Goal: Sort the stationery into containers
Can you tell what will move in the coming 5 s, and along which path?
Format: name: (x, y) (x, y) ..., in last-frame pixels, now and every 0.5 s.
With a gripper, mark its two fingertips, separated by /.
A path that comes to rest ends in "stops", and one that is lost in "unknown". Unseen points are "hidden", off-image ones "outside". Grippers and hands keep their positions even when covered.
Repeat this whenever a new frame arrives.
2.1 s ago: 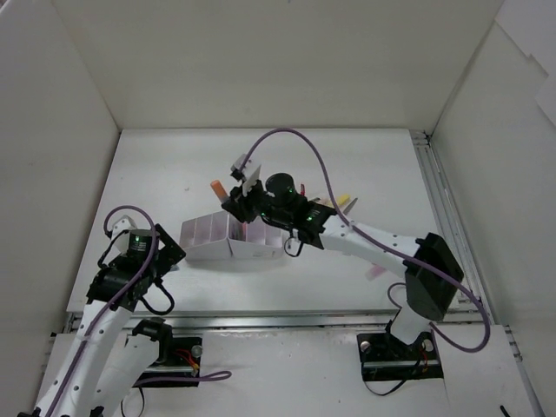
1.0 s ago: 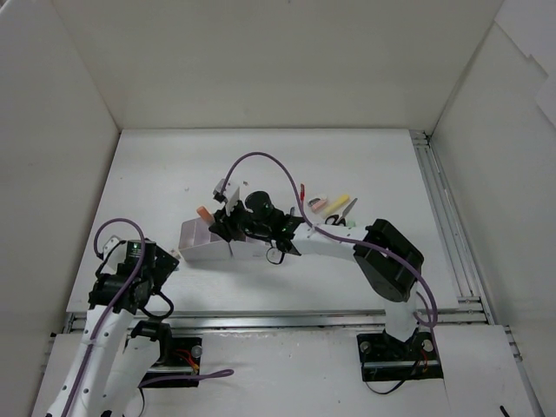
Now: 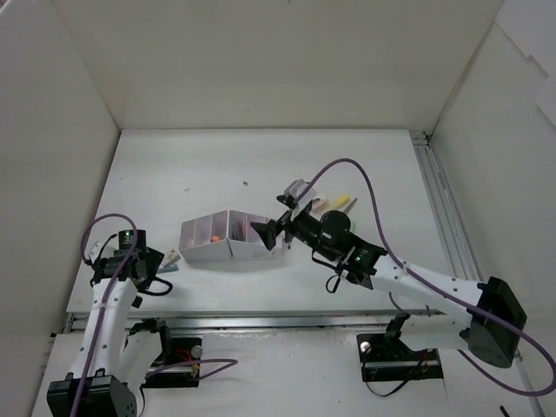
slim light blue marker: (163, 270) (163, 270) (163, 273) (162, 277) hidden (212, 194) (235, 195) hidden hidden (238, 229) (238, 229)
robot's left gripper: (141, 295)/(155, 265) (146, 290)/(155, 267) (148, 288)/(153, 271) (147, 277)/(147, 276) (146, 243)/(146, 243) (223, 177)/(223, 177) (234, 198)/(234, 198) (225, 210)/(246, 213) (205, 205)/(237, 208) (191, 229)/(222, 229) (186, 232)/(218, 230)
robot's right gripper: (252, 222)/(275, 198) (302, 216)/(332, 203) (311, 221)/(343, 210) (326, 221)/(358, 212) (337, 226)/(369, 217) (339, 229)/(372, 221) (345, 230)/(379, 224) (345, 233)/(379, 231) (341, 223)/(371, 228) (339, 235)/(356, 238) (345, 242)/(349, 243)

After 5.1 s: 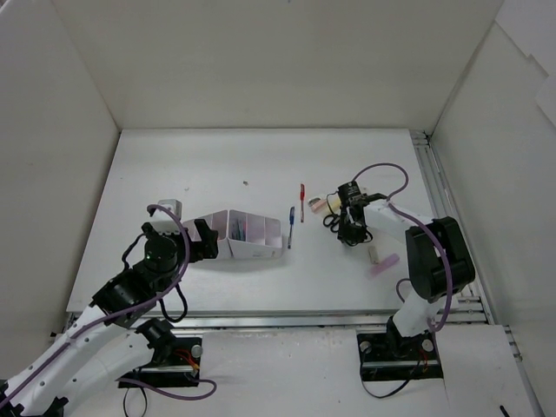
green highlighter: (351, 238) hidden (276, 224) (267, 223) (236, 217) hidden hidden hidden hidden (222, 222) hidden
pink highlighter: (382, 267) (382, 267) hidden hidden hidden hidden (382, 267) (381, 267) (380, 267) (374, 266) (330, 255)
robot's left gripper: (184, 233)/(216, 231) (184, 232)/(215, 232) (241, 223)/(267, 230) (250, 219)/(270, 224) (248, 216)/(251, 216) (191, 208)/(194, 207) (209, 212)/(212, 212) (206, 221)/(232, 220) (194, 210)/(224, 210) (186, 217)/(217, 214) (218, 203)/(245, 207)
robot's right gripper: (344, 242)/(349, 242) (330, 223)/(335, 222) (280, 235)/(283, 232) (263, 236)/(266, 232) (260, 238)/(279, 222) (325, 218)/(356, 218) (359, 238)/(389, 250) (373, 255)/(400, 272) (383, 258)/(401, 272) (380, 258)/(384, 261) (338, 237)/(342, 235)

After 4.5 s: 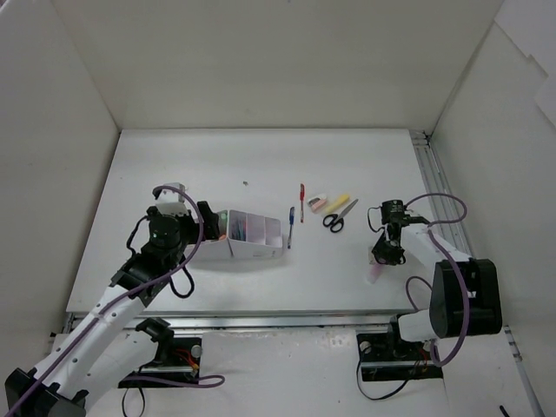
pink highlighter: (378, 267) (334, 256) (290, 244) (278, 236) (247, 223) (207, 215) (195, 226) (199, 236) (197, 242) hidden hidden
robot's left gripper: (186, 217)/(217, 215) (214, 204)/(242, 207) (261, 215)/(284, 221) (267, 217)/(278, 219) (265, 214)/(268, 215) (186, 200)/(190, 200) (191, 219)/(195, 218) (183, 223)/(208, 218) (175, 219)/(205, 214) (178, 234)/(199, 228) (194, 238)/(199, 236)
robot's right gripper: (380, 259)/(384, 262) (343, 236)/(347, 234) (285, 243)/(288, 239) (271, 229)/(274, 225) (262, 225)/(274, 214) (281, 210)/(309, 196) (305, 200)/(335, 192) (301, 202)/(329, 196) (315, 197)/(343, 198) (321, 201)/(348, 204) (324, 203)/(351, 206)

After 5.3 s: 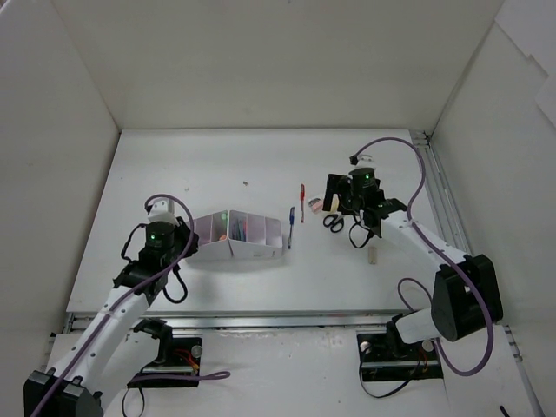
pink highlighter: hidden (195, 216) (207, 225) (213, 232) (215, 235) (215, 236) (215, 236) hidden (215, 236) (215, 236) hidden
yellow highlighter: (335, 205) (335, 205) (335, 205) (335, 205) (335, 205) (313, 215) (271, 234) (259, 232) (218, 219) (212, 217) (217, 221)
pink and white mini stapler: (317, 203) (317, 203) (317, 204) (317, 205) (312, 193) stops
robot's left gripper: (194, 236)/(196, 236) (185, 212)/(188, 212) (200, 226)/(210, 225) (188, 227)/(218, 224) (181, 226)/(212, 222) (191, 214)/(222, 213) (237, 209)/(260, 220) (260, 226)/(262, 227) (217, 209)/(220, 209) (208, 203)/(211, 203) (210, 216)/(222, 216)
robot's right gripper: (325, 201)/(353, 204) (329, 199)/(357, 203) (331, 202)/(359, 206) (324, 197)/(347, 202) (330, 205)/(337, 207) (322, 199)/(327, 199) (270, 239)/(273, 235) (255, 240)/(257, 236) (257, 236)/(280, 216) (281, 225)/(308, 210) (295, 225)/(324, 212)

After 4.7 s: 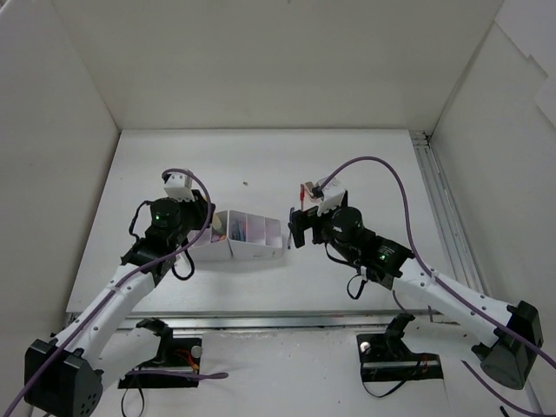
yellow highlighter: (214, 219) (220, 223) stops
red pen: (302, 202) (302, 202) (302, 202) (291, 202) (293, 203) (291, 199) (273, 214) (249, 232) (220, 222) hidden hidden
robot's left gripper: (210, 204)/(213, 204) (202, 218)/(229, 218) (185, 214)/(214, 212) (184, 218)/(213, 216) (183, 219)/(213, 216) (189, 211)/(219, 209) (224, 205)/(248, 208) (233, 204)/(249, 206) (227, 205)/(228, 205) (184, 194)/(185, 194) (187, 210)/(196, 208)
robot's right gripper: (289, 224)/(317, 211) (295, 226)/(324, 214) (299, 211)/(326, 209) (297, 213)/(309, 213) (296, 211)/(299, 211) (305, 220)/(305, 219) (281, 238)/(281, 238) (258, 242)/(258, 242) (240, 245)/(261, 226) (270, 230)/(299, 216) (287, 221)/(317, 214)

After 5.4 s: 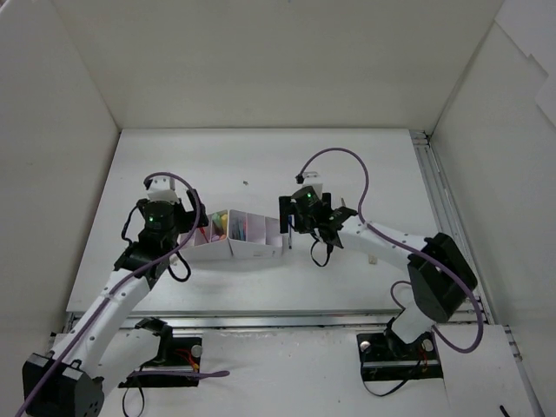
blue pen: (290, 228) (290, 228) (290, 228) (290, 228) (289, 223) (288, 217) (265, 232) (232, 220) (199, 215) (191, 216) hidden
robot's left gripper: (171, 211)/(202, 205) (161, 211)/(193, 204) (164, 214)/(195, 208) (164, 214)/(196, 208) (165, 214)/(196, 208) (214, 209)/(239, 211) (255, 215)/(262, 216) (251, 211)/(252, 211) (178, 194)/(180, 194) (190, 209)/(191, 209) (186, 221)/(210, 218)
robot's right gripper: (284, 224)/(311, 221) (279, 232)/(302, 232) (276, 216)/(302, 213) (287, 222)/(310, 221) (298, 230)/(299, 230) (293, 222)/(293, 222) (265, 237)/(266, 237) (252, 242)/(269, 228) (276, 229)/(303, 217) (288, 225)/(316, 216) (300, 224)/(328, 218)

